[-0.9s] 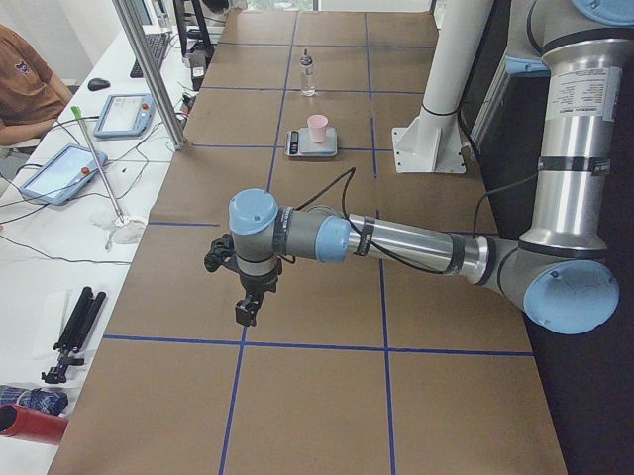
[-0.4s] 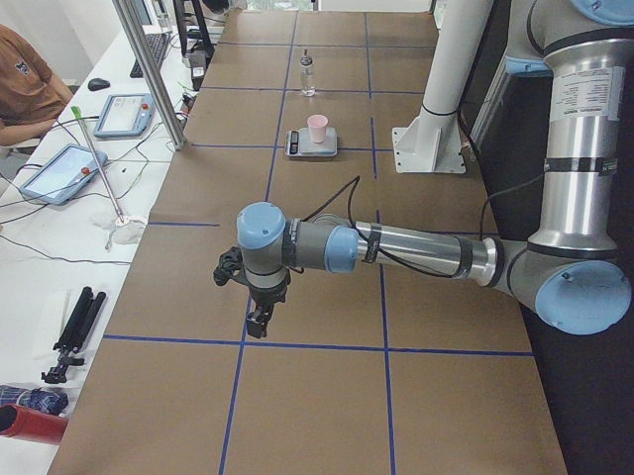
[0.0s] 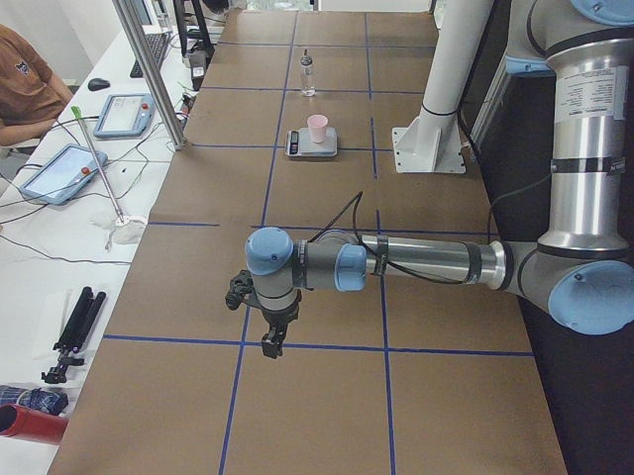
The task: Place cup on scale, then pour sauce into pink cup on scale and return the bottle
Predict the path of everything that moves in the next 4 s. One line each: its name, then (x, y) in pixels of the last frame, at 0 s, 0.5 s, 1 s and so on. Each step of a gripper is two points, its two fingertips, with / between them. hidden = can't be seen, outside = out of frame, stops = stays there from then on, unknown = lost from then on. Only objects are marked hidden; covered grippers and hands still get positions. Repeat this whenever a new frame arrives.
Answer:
robot's left gripper: (278, 352)/(293, 319) (287, 360)/(301, 326) (291, 358)/(300, 323) (284, 349)/(292, 314) (273, 346)/(283, 310) stops

